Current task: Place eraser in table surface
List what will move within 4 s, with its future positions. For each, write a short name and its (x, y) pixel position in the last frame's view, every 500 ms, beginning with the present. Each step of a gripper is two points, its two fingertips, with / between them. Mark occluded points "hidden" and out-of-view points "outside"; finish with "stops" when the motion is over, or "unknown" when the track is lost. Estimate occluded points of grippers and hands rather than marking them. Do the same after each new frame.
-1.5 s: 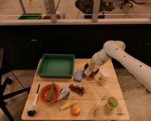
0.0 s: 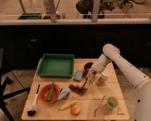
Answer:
wooden whiteboard eraser: (90, 81) (90, 84) (91, 87) (92, 89) (93, 90) stops
robot's right gripper: (89, 79)/(88, 78) (89, 82)/(88, 81) (89, 84)/(88, 83) (91, 86)/(90, 85) (92, 88)/(91, 87) (97, 91)/(88, 85) (100, 92)/(86, 83) (100, 92)/(86, 82) (102, 91)/(89, 81)

